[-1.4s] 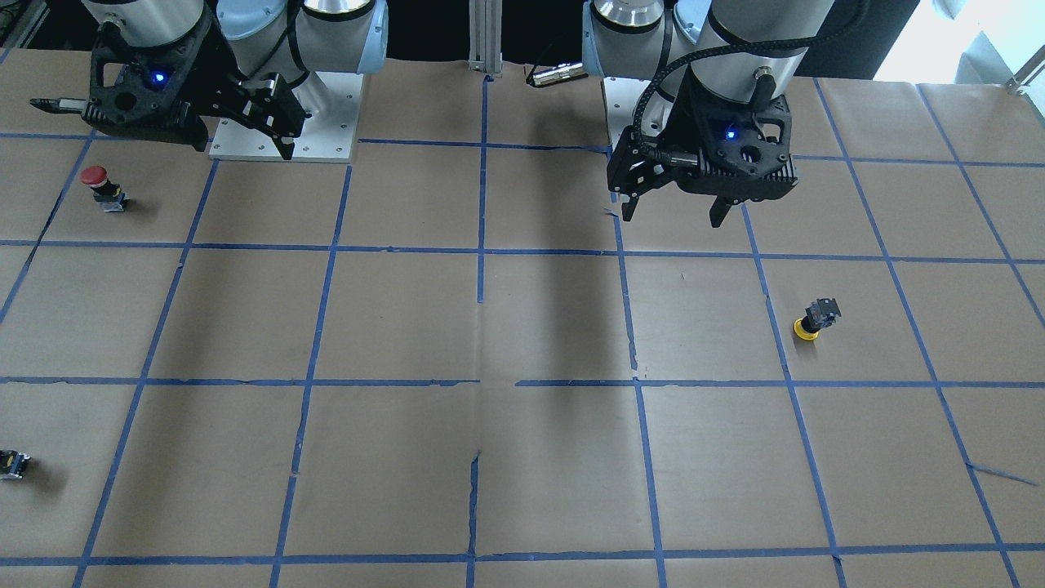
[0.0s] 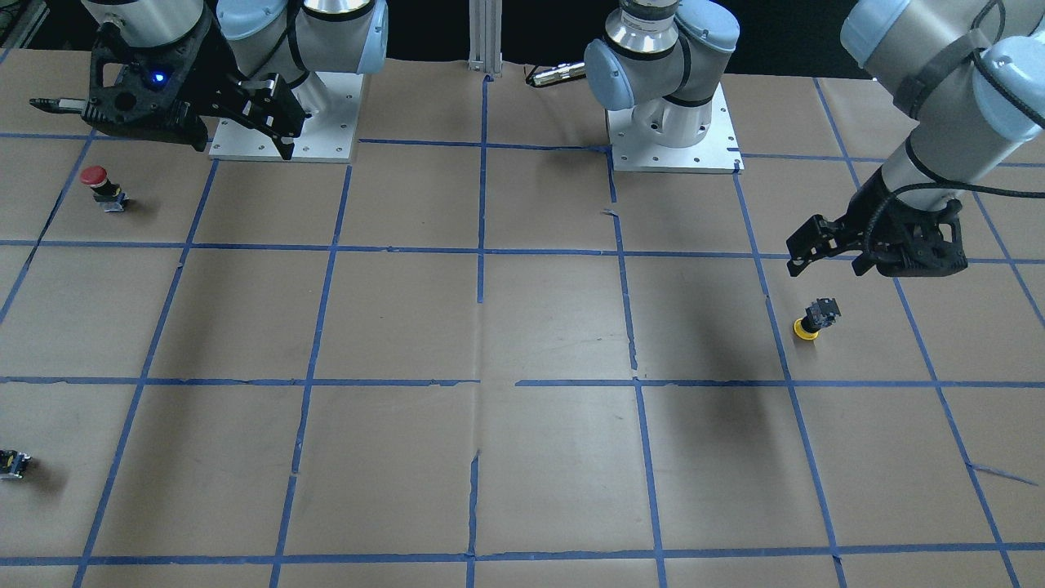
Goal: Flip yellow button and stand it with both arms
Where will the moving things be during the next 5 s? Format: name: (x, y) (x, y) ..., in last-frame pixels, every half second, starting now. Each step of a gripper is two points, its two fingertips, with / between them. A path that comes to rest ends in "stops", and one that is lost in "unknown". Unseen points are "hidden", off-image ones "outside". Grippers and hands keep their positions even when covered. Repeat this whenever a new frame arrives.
yellow push button: (816, 319) (811, 320) (806, 321) (800, 322) (672, 270) (537, 215) (402, 161) (382, 143) (376, 132) stops
robot's left gripper: (851, 270)/(792, 271) (848, 308)/(797, 309) (837, 315)/(797, 315) (816, 318)/(799, 317) (729, 329)/(716, 322) (544, 284)/(538, 269) (412, 185)/(413, 162) (388, 150)/(392, 125) (390, 148)/(395, 123) stops
robot's right gripper: (286, 152)/(207, 144) (286, 152)/(207, 144) (286, 152)/(207, 144) (286, 151)/(208, 143) (278, 159)/(204, 149) (297, 176)/(247, 158) (333, 198)/(299, 175) (337, 191)/(308, 166) (342, 155)/(313, 131) (354, 144)/(328, 121) (356, 140)/(332, 119)

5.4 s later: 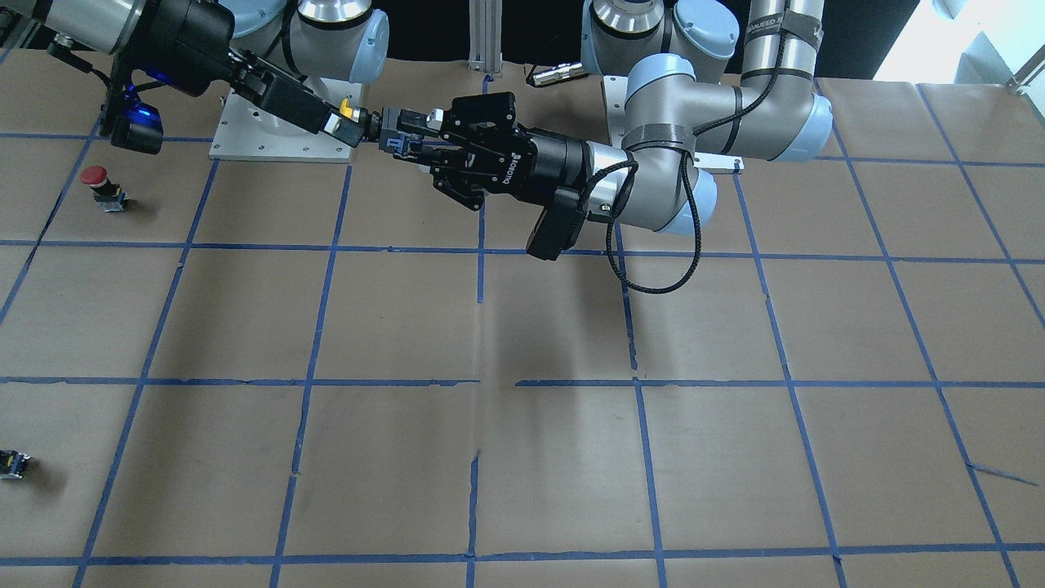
yellow push button: (376, 127) (355, 132) (334, 137) (271, 158) (166, 197) (62, 236) (46, 267) (51, 284) (54, 300) (59, 306) (63, 307)
robot's left gripper: (391, 144)/(396, 119) (392, 146)/(397, 119) (399, 161)/(411, 95) (412, 186)/(389, 120) (487, 225)/(421, 180) (638, 228)/(563, 215) (733, 229)/(654, 224) (749, 221)/(670, 218) stops
robot's right gripper: (359, 135)/(344, 122) (359, 131)/(348, 121) (341, 136)/(329, 126) (247, 154)/(228, 147) (129, 178)/(101, 177) (57, 235)/(23, 238) (47, 267)/(12, 271) (48, 295)/(14, 298) (47, 306)/(14, 308) (65, 304)/(33, 306) (63, 305)/(32, 307)

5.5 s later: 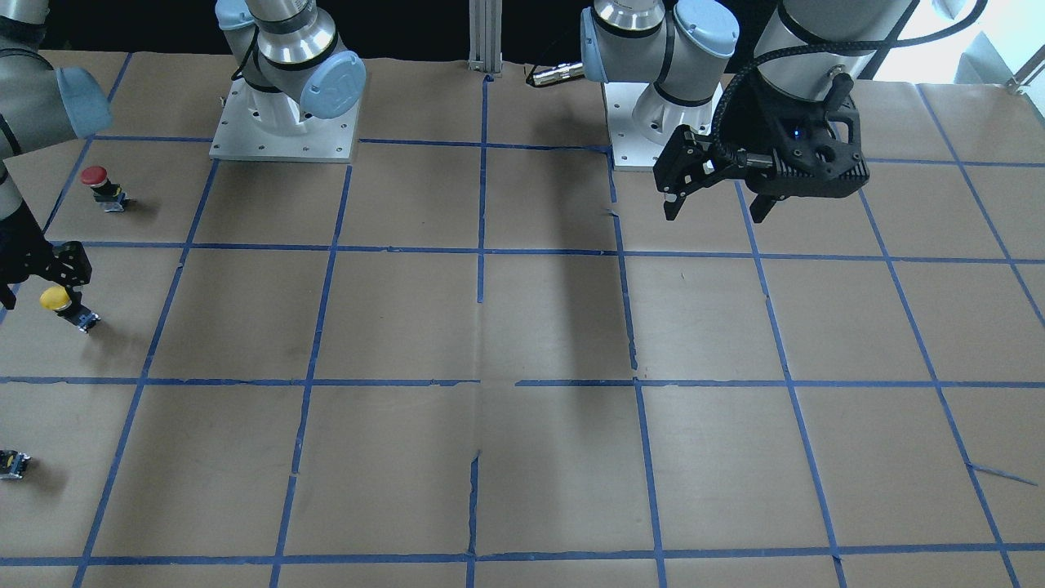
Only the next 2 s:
robot's right gripper: (75, 301)/(20, 305) (83, 281)/(12, 286) (99, 225)/(30, 222) (225, 158)/(149, 148) (302, 148)/(227, 141)

